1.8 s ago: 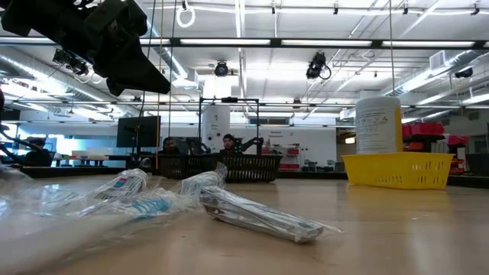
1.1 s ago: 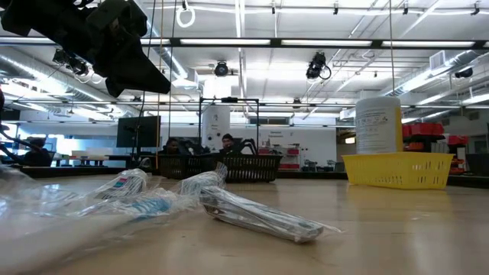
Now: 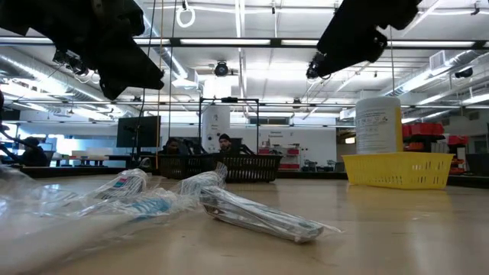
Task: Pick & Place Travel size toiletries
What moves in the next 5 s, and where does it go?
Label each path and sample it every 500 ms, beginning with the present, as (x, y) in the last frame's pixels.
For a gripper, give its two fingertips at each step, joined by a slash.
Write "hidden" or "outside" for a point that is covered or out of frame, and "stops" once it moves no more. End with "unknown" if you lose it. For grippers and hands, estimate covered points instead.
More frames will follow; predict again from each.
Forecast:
robot's left gripper: (163, 85)/(163, 77) (149, 98)/(147, 85) (146, 105)/(145, 96) (145, 105)/(139, 96) (95, 89)/(67, 77) outside outside outside outside outside outside
robot's right gripper: (318, 52)/(317, 74) (286, 88)/(284, 105) (280, 116)/(280, 127) (275, 117)/(276, 129) (274, 117)/(276, 128) (290, 116)/(286, 132) (288, 115)/(284, 129) (284, 111)/(280, 127) (276, 103)/(273, 119) stops

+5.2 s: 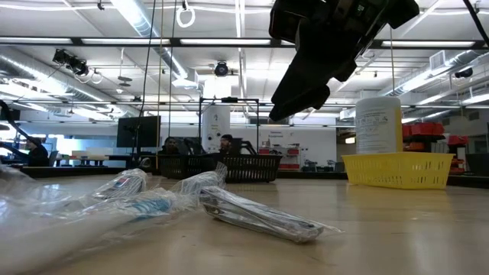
small white and red box: hidden hidden hidden (25, 147) (112, 125) (215, 124) (237, 146) hidden hidden hidden hidden
robot's left gripper: outside outside outside outside (151, 115)/(153, 116) (229, 128)/(231, 129) (233, 153)/(235, 153) (229, 164)/(233, 165) (227, 137)/(231, 137) (193, 101)/(197, 103) (143, 110)/(149, 108)
robot's right gripper: (276, 104)/(273, 119) (275, 102)/(272, 119) (263, 90)/(262, 107) (256, 80)/(255, 100) (288, 112)/(287, 127) (400, 162)/(390, 165) (383, 152)/(375, 154) (372, 152)/(366, 156) (364, 149)/(358, 155) (354, 141)/(350, 151) (333, 125)/(333, 140)

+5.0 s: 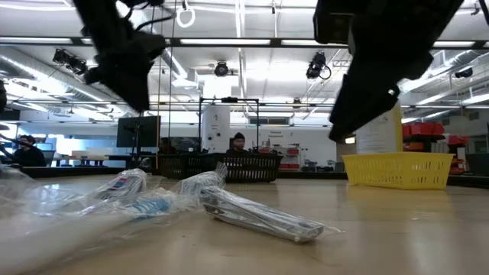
wrapped red toothbrush: (126, 183) (126, 183) (126, 183) (126, 183) (126, 183) (129, 182) (135, 178) (152, 172) (189, 142) (203, 131) (204, 134)
robot's left gripper: (143, 110)/(149, 108) (117, 140)/(125, 138) (123, 140)/(141, 136) (120, 172)/(140, 171) (124, 178)/(141, 178) (132, 179)/(138, 179) (136, 178)/(139, 179) (151, 176)/(153, 176) (177, 154)/(177, 154) (200, 132)/(200, 131) (201, 133)/(201, 131)
robot's right gripper: (333, 125)/(333, 140) (289, 105)/(292, 123) (283, 109)/(287, 123) (279, 106)/(283, 120) (280, 107)/(285, 122) (275, 108)/(281, 122) (267, 112)/(275, 125) (262, 110)/(265, 117) (238, 98)/(243, 105) (224, 131)/(226, 131) (226, 132)/(226, 132)

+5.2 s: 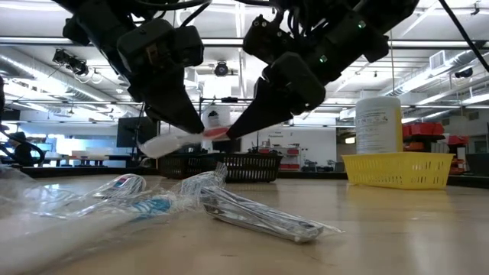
wrapped red toothbrush: (205, 136) (244, 159) (356, 79) hidden hidden hidden hidden hidden hidden hidden hidden
robot's left gripper: (202, 133)/(202, 130) (206, 131)/(210, 128) (205, 131)/(210, 128) (204, 133)/(209, 130) (204, 133)/(208, 130) (204, 133)/(208, 130) (204, 133)/(208, 130) (204, 133)/(208, 130) (204, 133)/(208, 130) (204, 133)/(207, 131) (191, 136)/(192, 133)
robot's right gripper: (229, 136)/(229, 136) (276, 151)/(276, 151) (381, 70)/(379, 73) outside outside outside outside outside outside (414, 112)/(409, 118) (321, 73)/(317, 95)

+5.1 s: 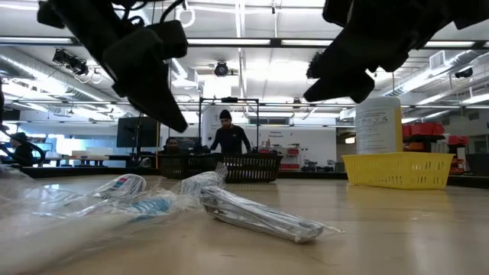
wrapped metal nail clipper: (261, 216) (265, 212) (269, 208) (287, 171) (315, 113) hidden hidden hidden hidden hidden hidden
robot's left gripper: (185, 131)/(186, 129) (173, 116)/(174, 113) (169, 112)/(170, 108) (160, 107)/(160, 102) (156, 104)/(156, 98) (160, 101)/(160, 95) (161, 100)/(162, 94) (161, 99)/(161, 94) (162, 99)/(162, 94) (164, 97)/(164, 91) (165, 96)/(167, 90)
robot's right gripper: (311, 76)/(306, 98) (235, 122)/(244, 140) (214, 199)/(236, 200) (220, 206)/(227, 207) (255, 135)/(258, 136) (337, 95)/(341, 94) (379, 158)/(385, 155) (385, 171)/(393, 168) (382, 168)/(396, 163) (331, 118)/(340, 121) (280, 28)/(281, 41)

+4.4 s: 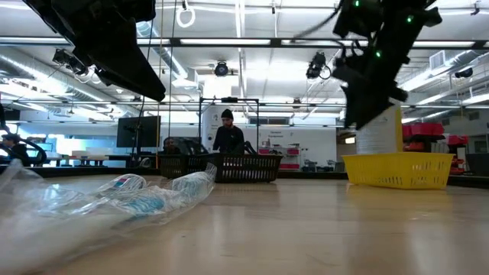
wrapped blue and white toothbrush: (105, 218) (105, 218) (105, 218) (105, 218) (105, 218) (105, 218) (105, 218) (105, 218) (105, 218) (109, 218) (125, 220)
robot's left gripper: (163, 97)/(164, 92) (165, 96)/(167, 90) (166, 96)/(167, 90) (167, 94)/(169, 89) (160, 95)/(159, 88) (138, 86)/(135, 75) (129, 82)/(126, 68) (130, 47)/(103, 29) (145, 98)/(99, 86) (156, 148)/(106, 152) (146, 163)/(94, 171)
robot's right gripper: (348, 129)/(358, 131) (282, 42)/(285, 55) (274, 12)/(276, 25) (270, 25)/(267, 47) (262, 22)/(248, 49) (255, 59)/(243, 85) (249, 46)/(238, 72) (246, 48)/(235, 74) (242, 56)/(235, 79) (242, 62)/(236, 83) (242, 62)/(236, 85)

